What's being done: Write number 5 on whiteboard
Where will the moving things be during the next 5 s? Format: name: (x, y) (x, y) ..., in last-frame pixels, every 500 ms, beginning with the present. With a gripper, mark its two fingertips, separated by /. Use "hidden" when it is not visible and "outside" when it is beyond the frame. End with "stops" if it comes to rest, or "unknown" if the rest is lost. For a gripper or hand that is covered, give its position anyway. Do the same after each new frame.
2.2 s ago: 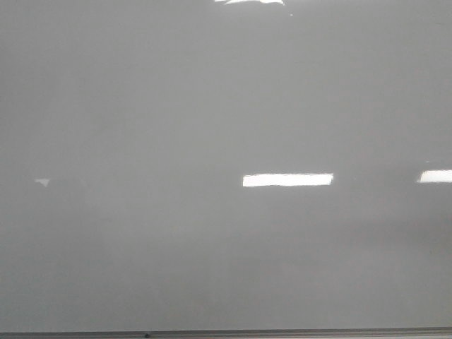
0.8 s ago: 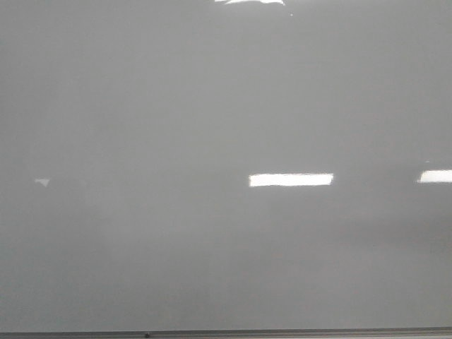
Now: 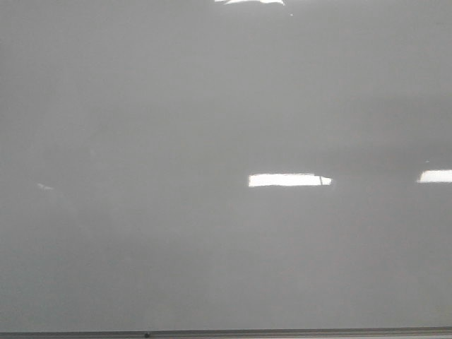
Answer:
white marker with black tip and taped body: hidden hidden hidden hidden hidden hidden (40, 97) (114, 143) (134, 152) (155, 151) (174, 150)
left gripper: outside outside outside outside outside outside outside (80, 180)/(94, 167) (94, 189)/(109, 178) (122, 190)/(138, 176) (146, 191)/(163, 175)
right gripper: outside outside outside outside outside outside outside outside (331, 126)/(330, 75) (269, 132)/(271, 97) (218, 136)/(223, 115)

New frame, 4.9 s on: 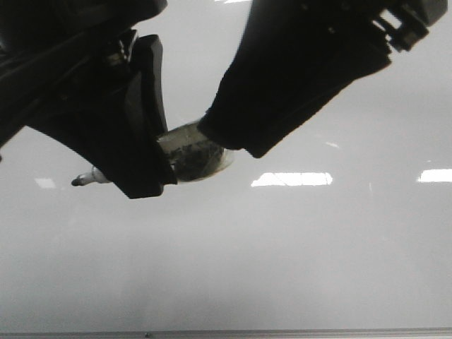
white marker with black tip and taped body: (173, 150) (177, 150) (298, 116) (390, 87) (408, 32) hidden (307, 34) (302, 61) (291, 109) (276, 155) (291, 66)
left gripper: (145, 191)/(162, 175) (150, 191)/(167, 175) (161, 219)/(174, 123) (165, 187)/(181, 147) (168, 173)/(184, 157) (168, 173)/(184, 157) stops
right gripper: (218, 136)/(222, 114) (222, 136)/(226, 119) (350, 103)/(352, 82) outside outside outside (335, 40)/(338, 30) (332, 70)/(334, 59) (320, 125)/(322, 112) (304, 180)/(306, 167) (314, 92)/(316, 79)

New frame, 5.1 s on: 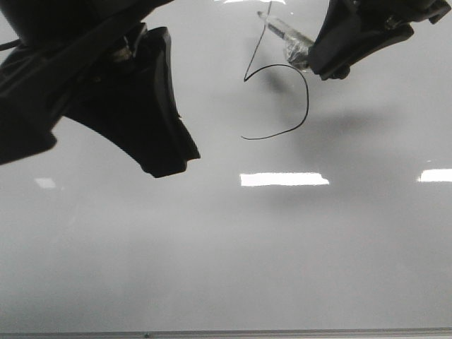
white marker with black tip and taped body: (295, 42) (318, 34) (342, 26) (325, 47) (298, 74) (272, 101) (272, 102) (272, 103) (272, 104) (237, 75) (113, 21)
left gripper: (171, 169)/(187, 154) (171, 170)/(187, 154) (172, 170)/(188, 155) (182, 159)/(200, 142) (195, 144)/(214, 126) (207, 130)/(229, 110) (220, 113)/(241, 92) (230, 100)/(250, 80) (232, 104)/(253, 84) (200, 78)/(219, 57) (160, 45)/(177, 23)
right gripper: (317, 68)/(319, 55) (338, 62)/(339, 49) (358, 56)/(360, 43) (354, 83)/(353, 62) (343, 117)/(341, 88) (332, 150)/(328, 113) (332, 150)/(328, 111) (332, 149)/(328, 110) (333, 152)/(325, 105) (334, 154)/(322, 101) outside

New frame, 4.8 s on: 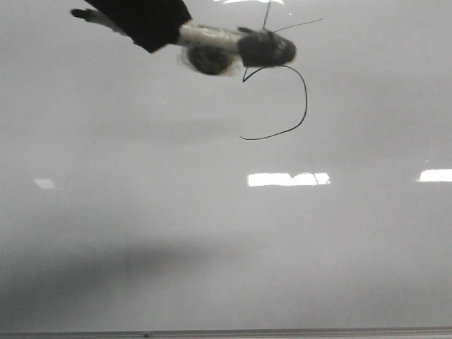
white marker with black tip and taped body: (194, 38) (15, 1) hidden hidden hidden hidden hidden hidden hidden hidden hidden

